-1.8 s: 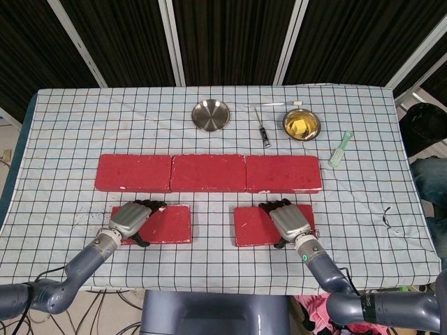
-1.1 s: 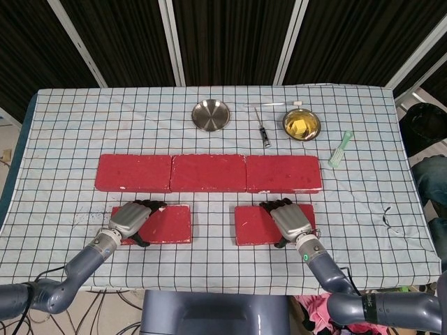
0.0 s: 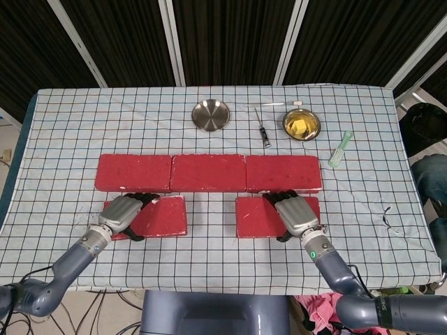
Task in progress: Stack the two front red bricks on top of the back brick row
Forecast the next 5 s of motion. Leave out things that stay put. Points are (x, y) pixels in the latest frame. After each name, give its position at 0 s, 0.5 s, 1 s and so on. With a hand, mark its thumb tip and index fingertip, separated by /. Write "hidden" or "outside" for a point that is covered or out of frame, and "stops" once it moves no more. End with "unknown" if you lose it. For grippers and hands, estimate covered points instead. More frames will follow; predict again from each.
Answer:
red brick: (145, 218) (136, 192) (140, 165) (145, 164) (152, 164) (160, 165) (166, 166) stops
red brick: (278, 217) (287, 196) (273, 170) (263, 166) (255, 163) (252, 164) (250, 165) (252, 166) (253, 167) (252, 167) (249, 167)
left robot hand: (142, 238)/(159, 196) (135, 214)/(152, 170) (139, 186)/(154, 143) (144, 184)/(160, 143) (151, 182)/(168, 143) (157, 183)/(175, 145) (163, 185)/(181, 147) stops
right robot hand: (278, 239)/(263, 195) (286, 220)/(273, 173) (271, 191)/(258, 148) (262, 186)/(248, 144) (255, 181)/(240, 143) (252, 183)/(238, 144) (250, 184)/(237, 144) (252, 185)/(239, 145) (252, 186)/(239, 146) (250, 187)/(238, 147) (248, 186)/(235, 146)

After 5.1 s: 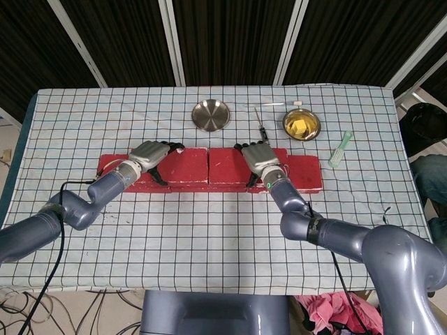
left robot hand: (166, 184)/(184, 147) (166, 184)/(184, 147) (167, 184)/(184, 147) (167, 184)/(184, 147) (166, 184)/(184, 147) (165, 184)/(183, 146) (164, 184)/(181, 145) (163, 184)/(181, 145) (163, 183)/(182, 143) (163, 179)/(182, 138) (149, 175)/(169, 129)

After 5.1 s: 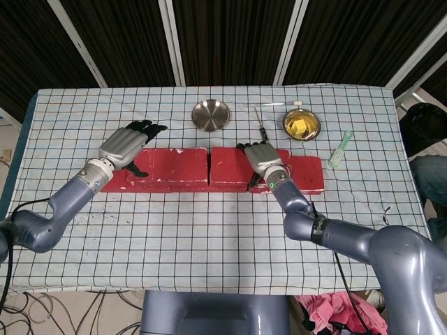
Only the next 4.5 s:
left robot hand: (147, 174)/(166, 128) (145, 177)/(164, 130) (145, 178)/(163, 131) (144, 177)/(163, 131) (143, 177)/(162, 131) (143, 177)/(162, 131) (142, 177)/(161, 131) (142, 178)/(160, 131) (131, 186)/(148, 136) (77, 230)/(83, 178)
right robot hand: (247, 190)/(237, 145) (247, 190)/(234, 146) (247, 190)/(235, 146) (247, 190)/(235, 146) (247, 191)/(235, 145) (247, 191)/(235, 144) (247, 191)/(235, 144) (250, 183)/(238, 139) (324, 165)/(322, 111) (374, 229)/(382, 173)

